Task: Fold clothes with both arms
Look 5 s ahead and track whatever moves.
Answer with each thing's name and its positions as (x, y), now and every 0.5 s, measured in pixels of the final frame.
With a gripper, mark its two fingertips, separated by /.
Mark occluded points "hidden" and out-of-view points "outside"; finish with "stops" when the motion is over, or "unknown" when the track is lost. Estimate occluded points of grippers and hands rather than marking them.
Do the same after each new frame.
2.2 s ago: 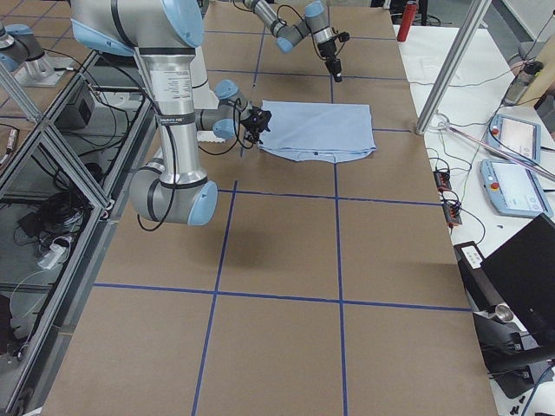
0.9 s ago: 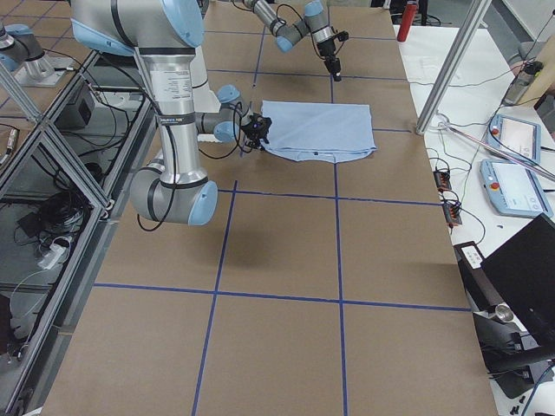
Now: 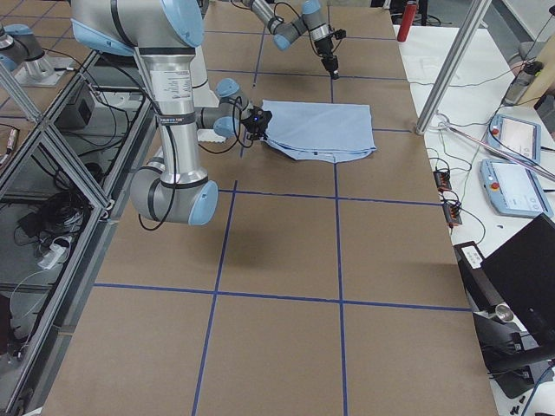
light blue garment: (317, 131) (317, 131) (317, 131) (317, 131) (317, 131) (317, 130) (316, 130) (313, 129) (295, 127) (300, 128) (305, 128)
robot's left gripper: (334, 82)/(336, 82) (300, 85)/(304, 85) (268, 97)/(273, 99) (261, 101)/(266, 103) (260, 103)/(264, 104) (260, 104)/(264, 106) (262, 106)/(262, 106) (261, 96)/(261, 96) (244, 84)/(244, 84) (266, 73)/(266, 73) (292, 75)/(292, 75)
robot's right gripper: (266, 139)/(266, 140) (266, 139)/(265, 139) (265, 139)/(265, 139) (265, 139)/(265, 139) (265, 139)/(265, 140) (265, 139)/(265, 140) (265, 139)/(264, 140) (262, 135)/(261, 136) (241, 124)/(241, 124) (262, 111)/(262, 111) (293, 114)/(292, 115)

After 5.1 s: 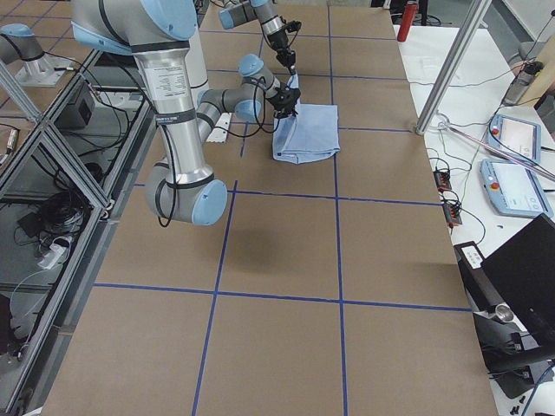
light blue garment: (305, 128) (310, 129) (315, 130) stops
robot's left gripper: (294, 77)/(294, 77) (314, 85)/(314, 85) (344, 94)/(344, 95) (350, 82)/(353, 83) (341, 42)/(341, 44) (338, 1)/(336, 4) outside outside outside outside/(306, 0) outside/(301, 2)
robot's right gripper: (296, 115)/(295, 116) (313, 122)/(313, 123) (342, 137)/(339, 141) (363, 139)/(355, 157) (369, 172)/(365, 194) (356, 219)/(357, 246) (334, 232)/(334, 260) (332, 236)/(331, 264) (324, 245)/(323, 272) (322, 247)/(321, 275) (322, 240)/(321, 268)

